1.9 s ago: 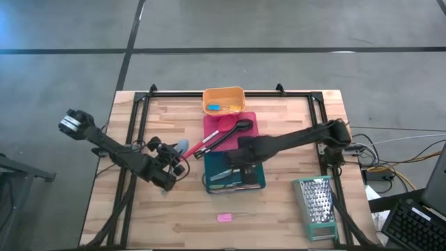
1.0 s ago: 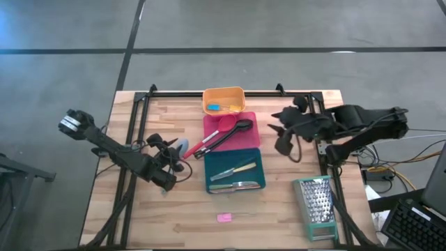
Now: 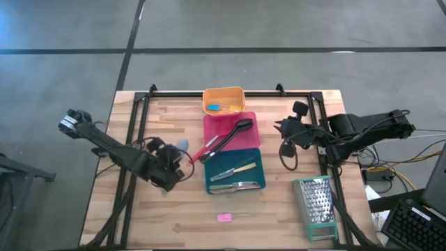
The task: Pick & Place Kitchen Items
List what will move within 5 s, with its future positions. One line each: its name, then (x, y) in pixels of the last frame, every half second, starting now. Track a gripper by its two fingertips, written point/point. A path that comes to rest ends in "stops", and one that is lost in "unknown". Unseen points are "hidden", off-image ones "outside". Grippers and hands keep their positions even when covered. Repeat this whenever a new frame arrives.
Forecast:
light blue spoon: (176, 163) (176, 163) (176, 163) (176, 163) (176, 163) (176, 163) (176, 163) (176, 163) (180, 162) (181, 149) (189, 139)
robot's left gripper: (179, 153)/(183, 158) (166, 164)/(171, 168) (166, 171)/(171, 175) (167, 182)/(172, 185) (169, 186)/(174, 189) (173, 187)/(178, 190) (167, 186)/(172, 189) (166, 186)/(171, 189) (168, 181)/(171, 183) (171, 165)/(174, 166) (172, 160)/(174, 162)

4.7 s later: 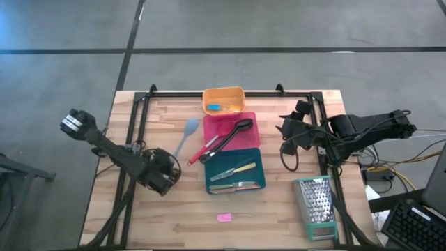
light blue spoon: (182, 144) (193, 136) (204, 128) (213, 132) (221, 135) stops
robot's left gripper: (173, 164)/(175, 165) (168, 155)/(170, 157) (180, 141)/(182, 143) (198, 142)/(200, 144) (204, 136)/(206, 138) (204, 139)/(206, 143) (195, 136)/(199, 143) (184, 123)/(189, 132) (183, 138)/(186, 149) (194, 163)/(195, 175) (193, 166)/(193, 179)
robot's right gripper: (276, 125)/(280, 117) (277, 124)/(279, 118) (277, 123)/(279, 119) (277, 124)/(279, 118) (277, 124)/(279, 118) (277, 123)/(279, 119) (277, 123)/(278, 121) (277, 124)/(279, 120) (276, 124)/(278, 119) (263, 148)/(263, 143) (246, 178)/(242, 169)

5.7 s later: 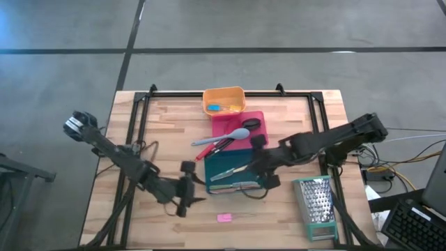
robot's left gripper: (206, 183)/(204, 196) (221, 194)/(223, 206) (223, 201)/(226, 211) (222, 209)/(225, 218) (226, 218)/(228, 227) (227, 230)/(227, 241) (227, 205)/(228, 214) (224, 213)/(226, 222) (230, 217)/(232, 226) (226, 213)/(229, 222) (227, 211)/(228, 218)
robot's right gripper: (251, 170)/(249, 161) (267, 142)/(268, 134) (271, 134)/(273, 128) (271, 136)/(273, 127) stops

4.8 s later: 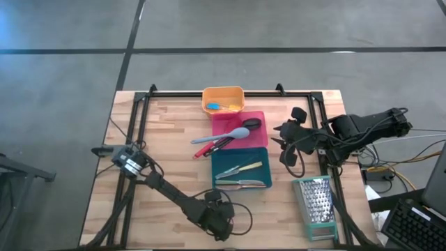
pink brush with clear handle: (235, 220) (234, 221) (233, 222) (228, 173) (225, 128) (221, 111) (222, 104) (223, 99) (220, 100) stops
robot's left gripper: (227, 212)/(229, 221) (228, 214)/(228, 215) (227, 218)/(227, 218) (219, 172)/(219, 172) (213, 128)/(213, 128) (206, 103)/(206, 104) (214, 95)/(214, 95) (212, 99)/(213, 99) (211, 97)/(212, 100) (217, 97)/(217, 103) (184, 126)/(183, 134)
robot's right gripper: (272, 138)/(275, 129) (272, 138)/(275, 129) (272, 138)/(275, 130) (273, 136)/(274, 131) (278, 138)/(278, 138) (294, 134)/(294, 134) stops

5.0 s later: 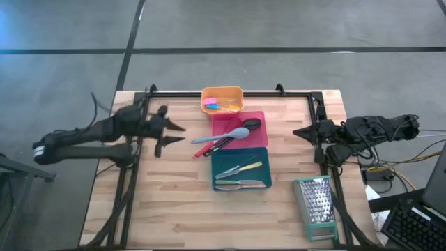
robot's left gripper: (184, 126)/(183, 134) (177, 132)/(178, 139) (179, 141)/(179, 147) (177, 145)/(177, 150) stops
robot's right gripper: (293, 133)/(293, 133) (293, 133)/(293, 133) (292, 134)/(292, 134) (288, 135)/(288, 135) (277, 144)/(277, 144) (275, 153)/(274, 153) (274, 155)/(274, 155) (274, 143)/(274, 142) (278, 144)/(278, 143) stops

